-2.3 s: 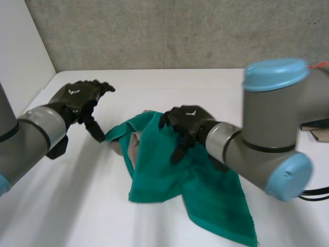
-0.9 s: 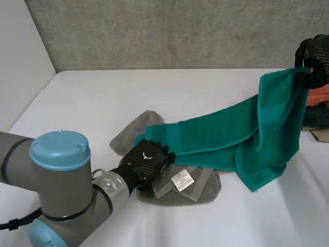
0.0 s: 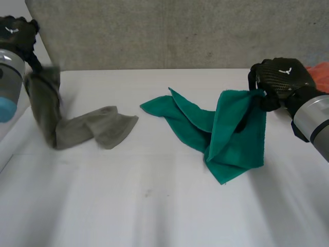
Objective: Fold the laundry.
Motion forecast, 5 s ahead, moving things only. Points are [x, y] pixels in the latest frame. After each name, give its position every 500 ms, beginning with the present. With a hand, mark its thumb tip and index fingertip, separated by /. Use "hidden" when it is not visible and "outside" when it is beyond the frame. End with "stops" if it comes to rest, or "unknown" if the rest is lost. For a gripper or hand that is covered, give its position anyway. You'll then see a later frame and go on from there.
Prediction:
green towel: [217, 129] [216, 134] [191, 140] [199, 161] [210, 175] [207, 163] [198, 144] [183, 116] [176, 116] [167, 124] [166, 124]
gray towel: [73, 117] [79, 123] [59, 115] [61, 116] [66, 117] stops
left robot hand: [40, 70]/[37, 26] [80, 120]/[85, 101] [55, 104]/[55, 89] [87, 109]/[93, 80] [124, 120]/[137, 81] [135, 124]/[151, 84] [134, 106]/[144, 85] [117, 90]/[123, 83] [115, 107]/[121, 99] [125, 95]/[127, 86] [123, 84]/[124, 76]
right robot hand: [261, 104]/[252, 91] [256, 116]/[248, 102] [200, 143]/[189, 129] [228, 158]/[203, 124] [241, 178]/[217, 128] [214, 157]/[203, 128] [217, 118]/[209, 103] [221, 79]/[212, 66] [236, 109]/[230, 78] [228, 153]/[225, 118] [225, 148]/[223, 123]

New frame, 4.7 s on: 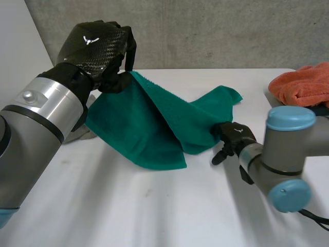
green towel: [159, 122] [170, 126] [181, 129] [182, 127] [143, 105] [130, 84] [136, 65] [145, 47] [155, 29] [164, 64] [173, 111]
left robot hand: [129, 79]/[129, 70] [119, 87]/[120, 80] [109, 95]/[112, 89] [101, 99]/[105, 95] [100, 87]/[105, 81] [101, 38]/[104, 30] outside outside outside outside [90, 141]/[97, 123]
right robot hand: [214, 162]/[213, 131] [232, 139]/[229, 117] [250, 115]/[245, 103] [263, 95]/[256, 87] [255, 85]/[246, 62] [199, 131]/[200, 94] outside outside outside outside [261, 140]/[254, 129]

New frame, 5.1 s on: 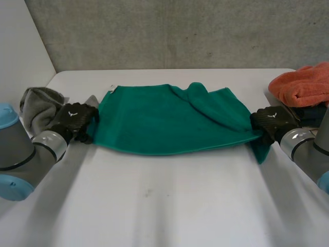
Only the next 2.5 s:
green towel: [175, 121] [178, 125] [184, 131] [188, 129] [179, 83] [181, 131]
left robot hand: [90, 141]/[97, 123] [95, 148]/[104, 131] [80, 146]/[90, 133] [80, 112]/[88, 103] [79, 82]/[84, 73] [60, 158]/[70, 148]
right robot hand: [261, 140]/[254, 129] [261, 145]/[253, 132] [282, 143]/[271, 129] [291, 111]/[282, 101] [276, 82]/[270, 70] [301, 136]/[290, 126]

